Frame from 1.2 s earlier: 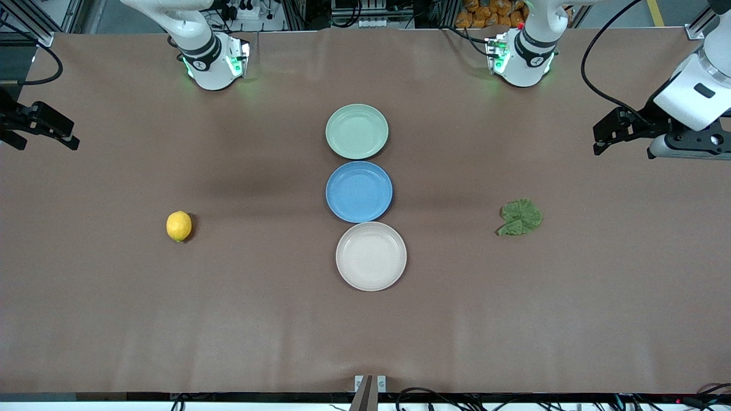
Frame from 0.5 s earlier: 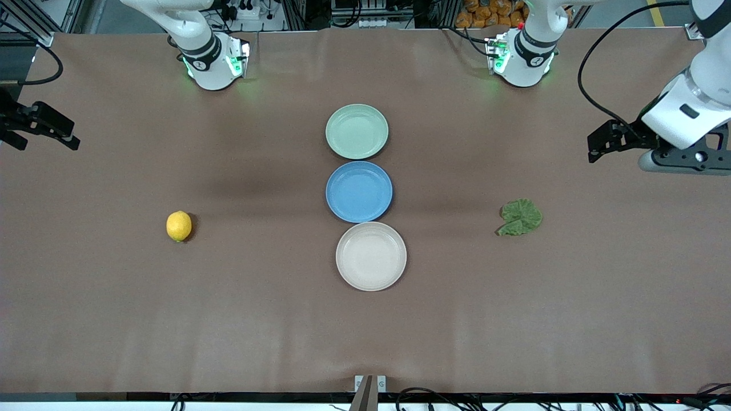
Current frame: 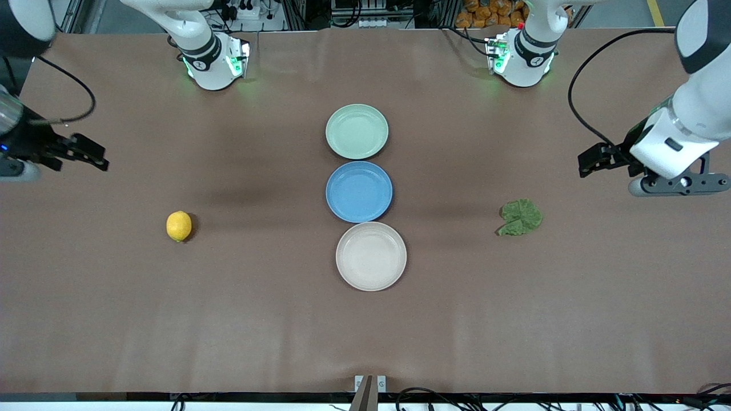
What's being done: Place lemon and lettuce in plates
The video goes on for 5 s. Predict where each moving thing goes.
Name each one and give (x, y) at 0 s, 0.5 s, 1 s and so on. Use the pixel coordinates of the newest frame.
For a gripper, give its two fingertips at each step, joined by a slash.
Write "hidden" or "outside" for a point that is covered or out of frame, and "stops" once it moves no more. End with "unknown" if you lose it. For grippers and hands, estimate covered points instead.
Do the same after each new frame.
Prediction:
yellow lemon: (179, 226) (179, 226) (179, 226) (179, 226) (181, 229) (195, 235) (255, 243) (322, 246) (343, 246) (358, 247) (358, 249)
green lettuce leaf: (520, 218) (520, 218) (520, 218) (520, 218) (521, 217) (520, 217) (510, 214) (496, 206) (482, 193) (471, 184) (466, 182)
robot's left gripper: (581, 175)/(626, 174) (541, 213)/(578, 210) (505, 223)/(537, 220) (494, 225)/(524, 225) (498, 228)/(527, 228) (501, 229)/(520, 228) (507, 230)/(508, 230) (487, 212)/(488, 211) (479, 199)/(480, 199) (464, 194)/(465, 194) (460, 193)/(461, 193)
robot's right gripper: (64, 168)/(106, 167) (129, 207)/(162, 207) (155, 224)/(184, 224) (162, 225)/(190, 226) (168, 228)/(189, 229) (182, 236)/(202, 240) (248, 240)/(268, 250) (324, 243)/(342, 255) (347, 245)/(363, 258) (352, 240)/(369, 255) (336, 237)/(360, 257)

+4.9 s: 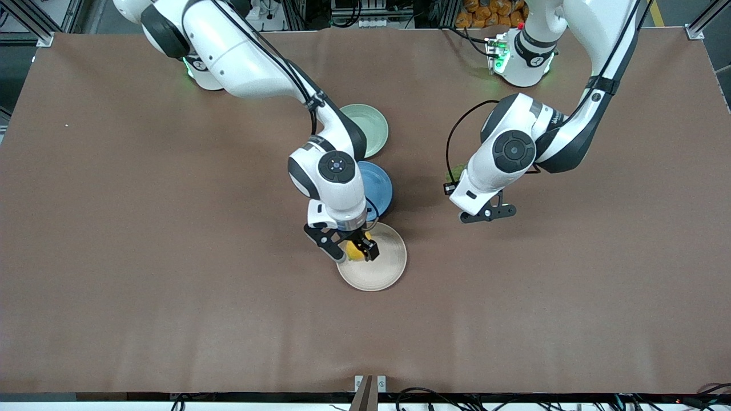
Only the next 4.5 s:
green lettuce leaf: (466, 182) hidden hidden hidden (352, 132) stops
robot's left gripper: (460, 193)/(462, 193) (439, 183)/(441, 183) (385, 156)/(386, 155) (360, 130)/(361, 130) (347, 137)/(365, 132) (398, 195)/(429, 183) (462, 228)/(494, 217) (530, 229)/(567, 227) (570, 209)/(614, 207) (610, 149)/(660, 150)
robot's right gripper: (345, 238)/(368, 258) (289, 226)/(320, 246) (184, 195)/(223, 209) (86, 171)/(130, 181) (29, 157)/(76, 161) (19, 143)/(68, 146) (25, 140)/(73, 142) (33, 141)/(81, 142) (32, 141)/(80, 142) (39, 142)/(85, 141)

